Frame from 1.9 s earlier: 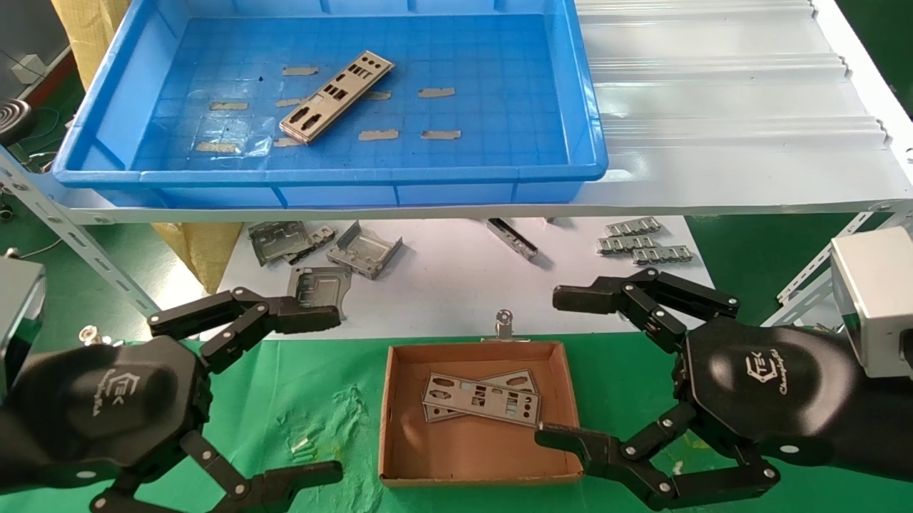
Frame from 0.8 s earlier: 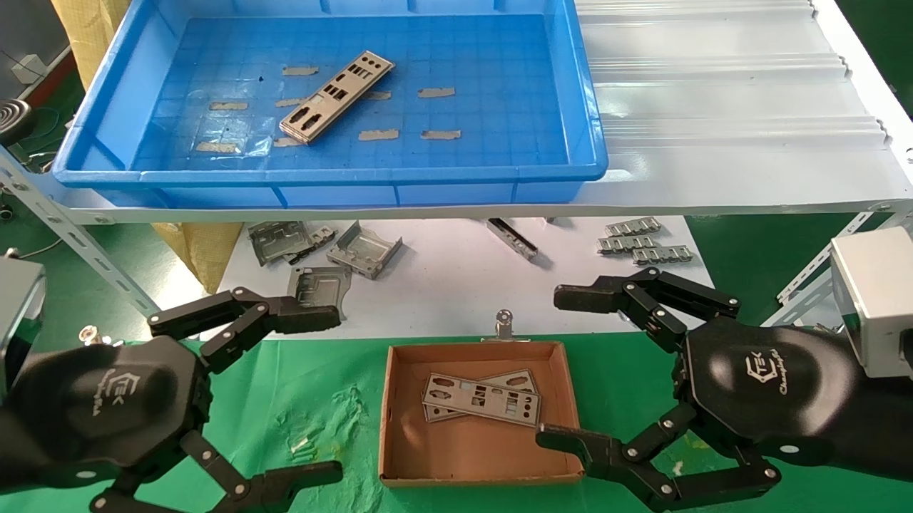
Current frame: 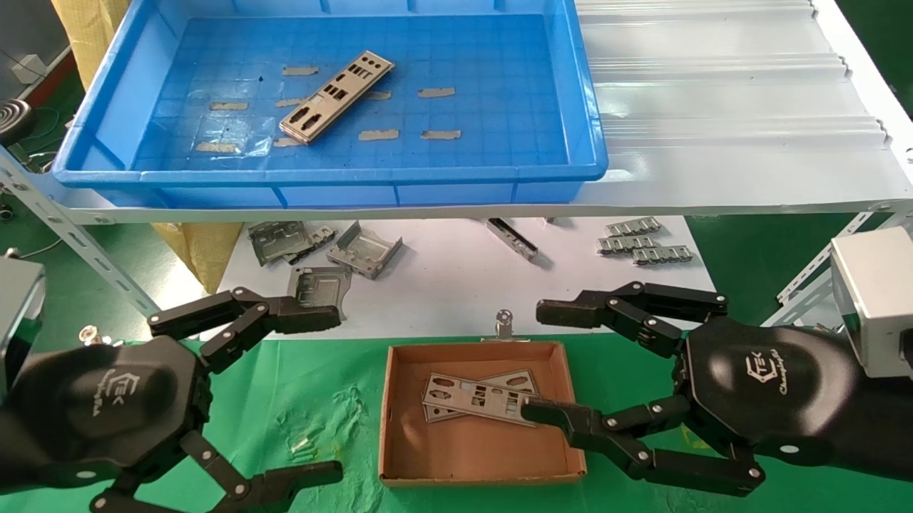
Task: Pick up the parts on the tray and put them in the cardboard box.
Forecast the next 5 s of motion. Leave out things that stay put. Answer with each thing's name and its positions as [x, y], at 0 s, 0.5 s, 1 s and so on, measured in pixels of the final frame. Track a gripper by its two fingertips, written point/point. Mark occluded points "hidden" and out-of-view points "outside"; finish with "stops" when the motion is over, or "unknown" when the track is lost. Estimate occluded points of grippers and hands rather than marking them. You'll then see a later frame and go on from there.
robot's left gripper: [330, 457]/[330, 333] [330, 457]/[330, 333] [343, 382]/[333, 272] [392, 152]/[362, 88] [378, 87]/[337, 48] [373, 96]/[331, 62] [376, 99]/[336, 66] [372, 99]/[344, 73] [365, 84]/[348, 68] [363, 86]/[344, 68] [365, 88]/[337, 64]
robot's right gripper: [534, 416]/[542, 309] [523, 382]/[528, 334] [522, 363]/[523, 351] [522, 360]/[523, 353] [522, 360]/[523, 353] [522, 361]/[523, 352] [523, 377]/[526, 338] [532, 411]/[539, 312] [543, 433]/[551, 299] stops

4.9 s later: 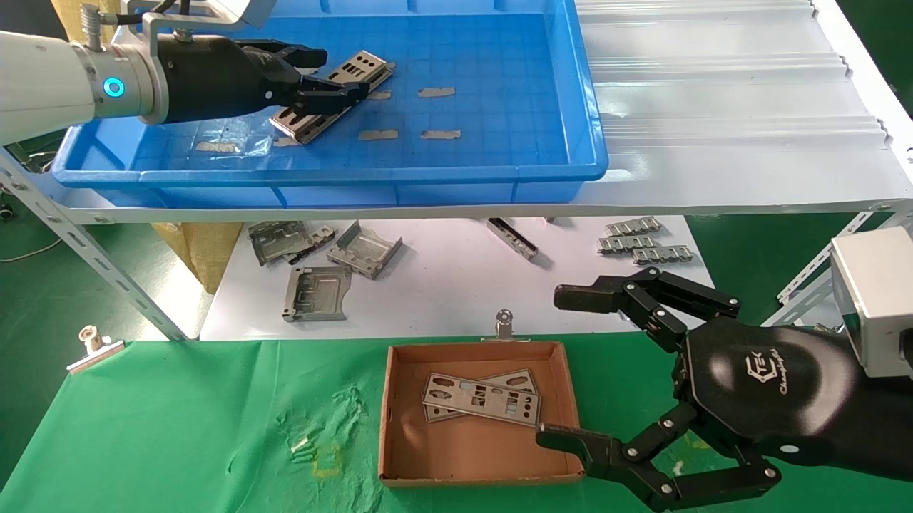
metal I/O shield plate: [328, 94] [328, 94] [330, 81] [330, 88] [331, 93] [331, 93] [335, 94] [367, 122] [398, 150] [435, 237] [467, 340]
robot's left gripper: [365, 88]/[338, 64] [364, 88]/[338, 66] [363, 75]/[346, 61] [363, 82]/[347, 67] [367, 83]/[348, 67] [370, 83]/[343, 62] [370, 83]/[347, 67] [369, 52]/[353, 38] [413, 78]/[401, 58] [452, 281]/[450, 254] [483, 382]/[482, 359]

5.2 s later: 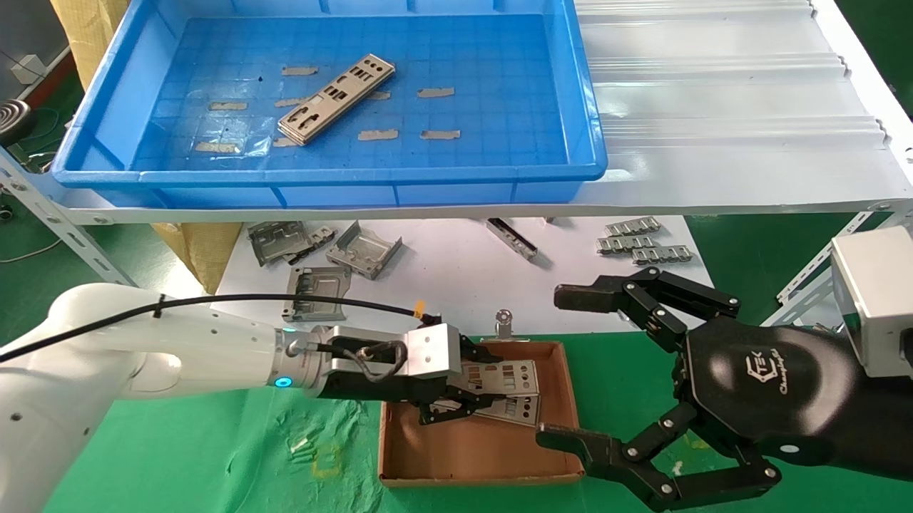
robot's left gripper: [491, 388]/[490, 365] [496, 395]/[496, 369] [511, 402]/[507, 354] [508, 413]/[500, 343] [478, 389]/[465, 315] [432, 373]/[417, 295] [381, 386]/[369, 294] [335, 446]/[333, 327] [325, 468]/[326, 339] [328, 461]/[328, 336] [329, 459]/[329, 335]

